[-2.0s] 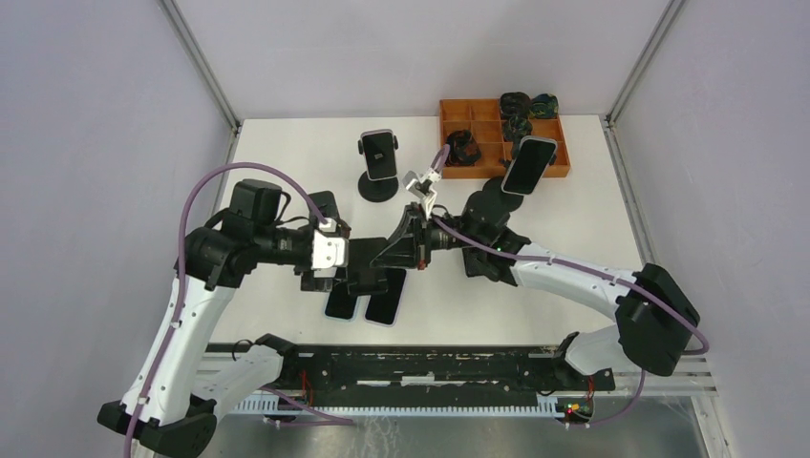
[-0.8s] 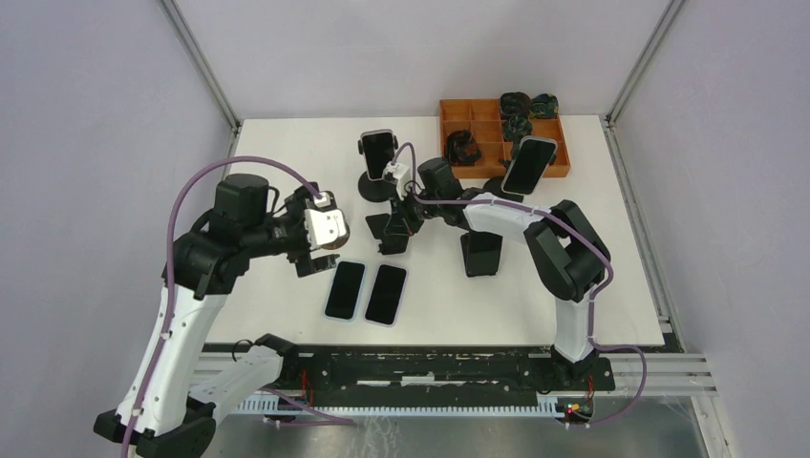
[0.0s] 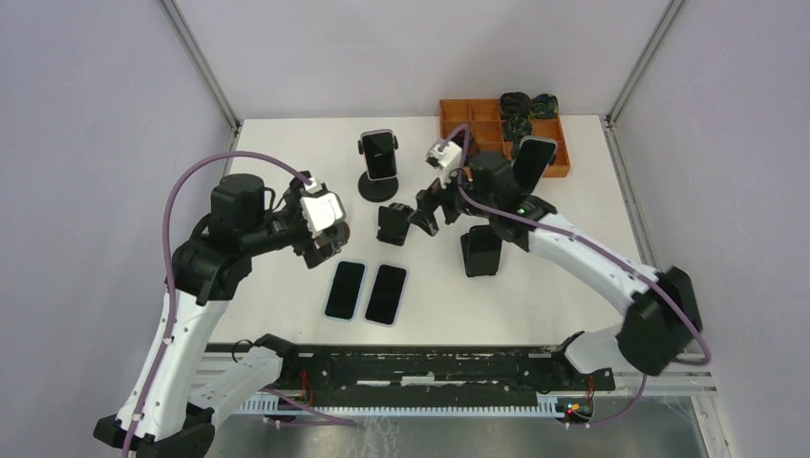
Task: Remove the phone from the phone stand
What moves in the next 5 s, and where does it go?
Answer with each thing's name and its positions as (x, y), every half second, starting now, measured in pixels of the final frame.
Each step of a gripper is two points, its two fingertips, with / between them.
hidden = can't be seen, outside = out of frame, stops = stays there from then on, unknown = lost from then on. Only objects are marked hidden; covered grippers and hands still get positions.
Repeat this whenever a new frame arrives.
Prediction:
black folding phone stand: (481, 254) (481, 254) (481, 254) (477, 255) (475, 256) (443, 276) (401, 272) (378, 278) (365, 275) (362, 272) (353, 281)
black phone: (485, 248) (485, 248) (485, 248) (478, 250) (479, 250) (448, 267) (416, 259) (392, 265) (378, 259) (378, 254) (387, 263)
robot's left gripper: (330, 197)/(348, 239) (334, 197)/(352, 238) (334, 199)/(352, 240) (336, 213)/(351, 254) (344, 223)/(354, 264) (353, 234)/(358, 276) (361, 236)/(363, 275) (362, 240)/(362, 276) (363, 250)/(362, 269) (361, 255)/(360, 259) (357, 261)/(357, 264)
robot's right gripper: (410, 218)/(432, 193) (471, 255)/(500, 240) (482, 255)/(511, 245) (471, 259)/(487, 252) (472, 261)/(475, 259) (441, 281)/(442, 279) (405, 277)/(403, 273) (378, 285)/(376, 282) (367, 283)/(365, 280) (369, 272)/(366, 267) (384, 262)/(382, 259)

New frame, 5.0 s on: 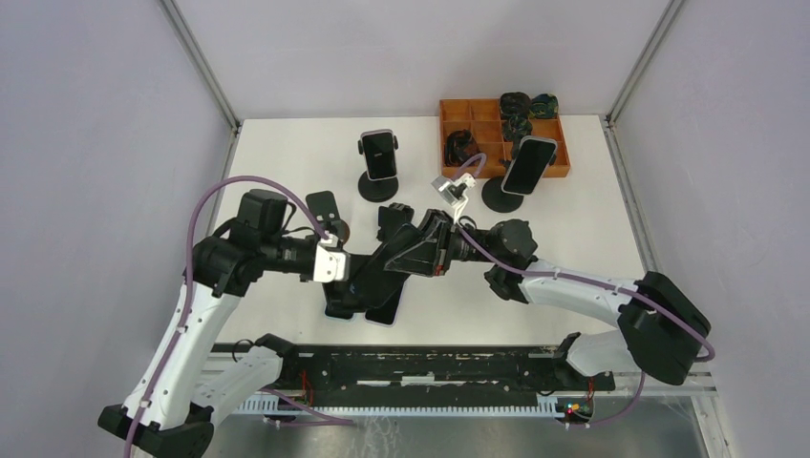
black folding phone stand: (353, 281) (351, 282) (349, 282) (349, 282) (350, 283) (359, 277) (383, 261) (407, 245) (428, 238) (436, 238) (437, 236)
black phone: (387, 263) (426, 256) (439, 305) stops
robot's left gripper: (357, 260)/(356, 264) (354, 259)/(354, 262) (353, 259)/(353, 262) (353, 259)/(353, 262) (354, 259)/(354, 262) (357, 260)/(356, 264) (356, 261)/(356, 264) (357, 235)/(353, 280) (355, 227)/(358, 271) stops
robot's right gripper: (384, 262)/(383, 259) (422, 255)/(422, 253) (434, 305)/(436, 305) (423, 292)/(439, 285) (436, 271)/(462, 257) (387, 286)/(390, 263) (356, 281)/(354, 271) (389, 254)/(390, 251) (432, 241)/(435, 238) (432, 232)/(434, 228) (435, 239)/(443, 229)

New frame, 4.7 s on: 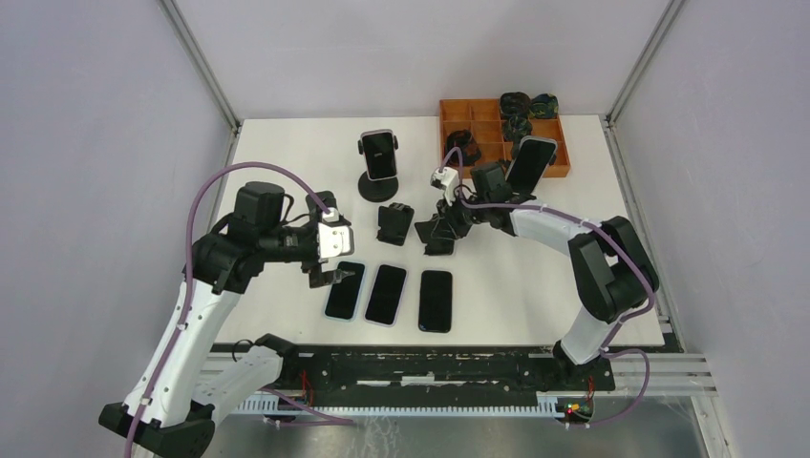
round-base clamp phone stand: (377, 172) (377, 172) (377, 172) (377, 172) (377, 172) (379, 174) (380, 175) (379, 173) (375, 162) (377, 198) (380, 240)
phone with pale rim: (378, 154) (378, 154) (378, 154) (378, 155) (378, 155) (379, 159) (379, 160) (381, 155) (384, 139) (390, 174) (396, 216)
robot's left gripper: (352, 226)/(355, 271) (351, 223)/(357, 266) (346, 195)/(364, 230) (338, 221)/(354, 257) (337, 234)/(352, 270) (334, 238)/(349, 275) (334, 240)/(349, 277) (334, 239)/(349, 277) (337, 227)/(353, 263) (339, 199)/(359, 233) (337, 190)/(359, 225)
robot's right gripper: (433, 234)/(435, 230) (435, 236)/(454, 214) (417, 184)/(437, 161) (382, 146)/(399, 125) (371, 139)/(379, 119) (367, 141)/(368, 138) (369, 141)/(372, 134) (374, 146)/(375, 142) (386, 115)/(387, 114) (409, 114)/(410, 113) (403, 135)/(403, 134)

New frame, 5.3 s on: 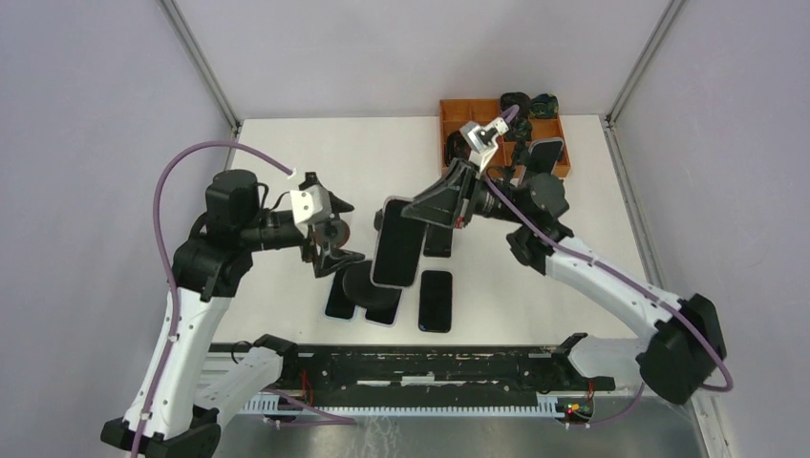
round-base clamp phone stand: (382, 266) (392, 290) (386, 287) (371, 285) (353, 278) (344, 279) (338, 284) (335, 288) (334, 290) (333, 290) (328, 286)
phone with pale rim: (400, 242) (396, 270) (382, 269) (375, 265) (364, 259) (359, 265) (358, 276) (357, 285) (356, 289) (360, 292) (382, 268)
robot's left gripper: (355, 209)/(365, 253) (368, 255)/(365, 299) (373, 248)/(368, 292) (372, 250)/(368, 294) (375, 245)/(372, 276) (371, 251)/(369, 262) (365, 267)/(363, 277) (364, 277)/(361, 287) stops
robot's right gripper: (402, 206)/(402, 204) (393, 237)/(394, 235) (362, 229)/(362, 227) (365, 222)/(365, 221) (351, 214)/(351, 212) (356, 222)/(354, 218) (372, 237)/(369, 203) (371, 255)/(370, 228) (355, 267)/(354, 260) (360, 262)/(360, 259) (383, 243)/(383, 240)

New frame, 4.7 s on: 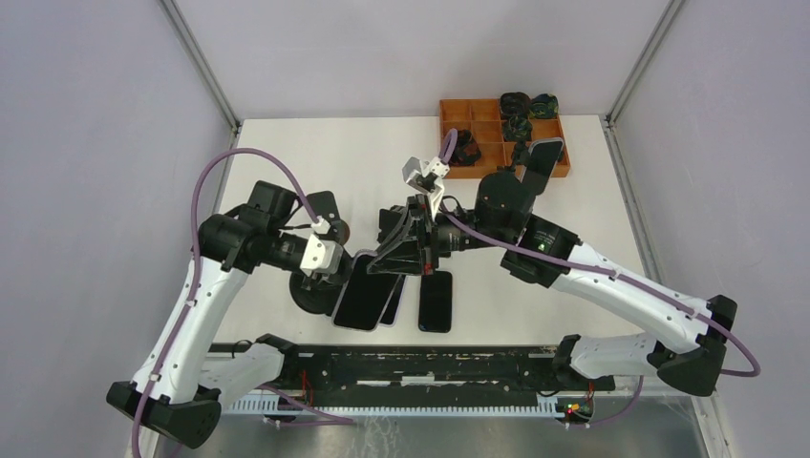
round-base clamp phone stand: (333, 286) (325, 286) (324, 291) (324, 290) (325, 288) (326, 287) (326, 285) (327, 284) (333, 283) (358, 265) (387, 198)
phone with pale rim: (367, 291) (392, 252) (437, 231) (452, 261) (464, 279) (473, 287) stops
robot's left gripper: (365, 275)/(362, 286) (359, 279)/(356, 290) (354, 281)/(351, 292) (354, 277)/(351, 288) (354, 277)/(351, 288) (356, 276)/(353, 287) (357, 275)/(354, 286) (358, 273)/(355, 284) (358, 272)/(355, 283) (360, 244)/(352, 291) (350, 223)/(352, 270)
robot's right gripper: (369, 260)/(369, 256) (406, 223)/(406, 219) (445, 203)/(447, 200) (463, 281)/(466, 279) (464, 273)/(466, 272) (471, 257)/(483, 253) (439, 233)/(463, 220) (370, 283)/(373, 247) (352, 293)/(354, 277) (362, 261)/(365, 254) (382, 168)/(388, 164)

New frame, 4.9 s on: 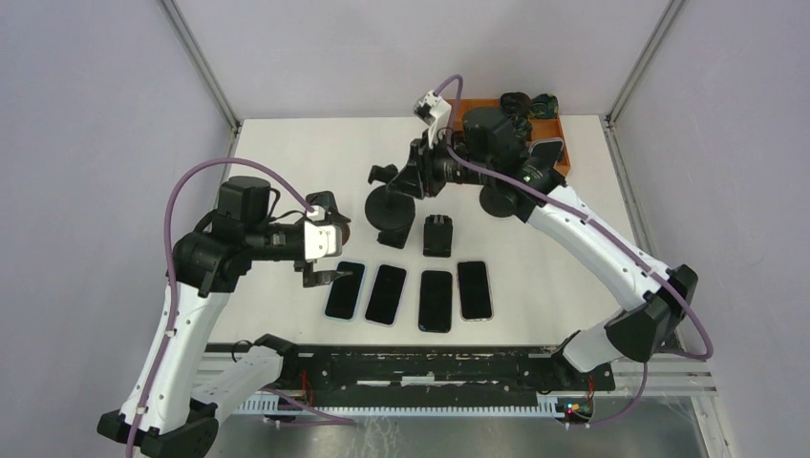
round-base clamp phone stand: (389, 200) (381, 191) (374, 183) (370, 177) stops
phone with light blue rim: (539, 168) (539, 168) (539, 168) (539, 168) (539, 168) (539, 168) (537, 168) (528, 168) (519, 168) (511, 168) (505, 168)
robot's right gripper: (388, 185)/(393, 180) (364, 141)/(369, 138) (365, 156)/(370, 154) (363, 142)/(387, 133) (492, 96)/(530, 85) (549, 158)/(583, 162) (530, 153)/(554, 153) (531, 158)/(547, 159) (530, 149)/(552, 146) (524, 151)/(529, 149) (515, 154)/(525, 151)

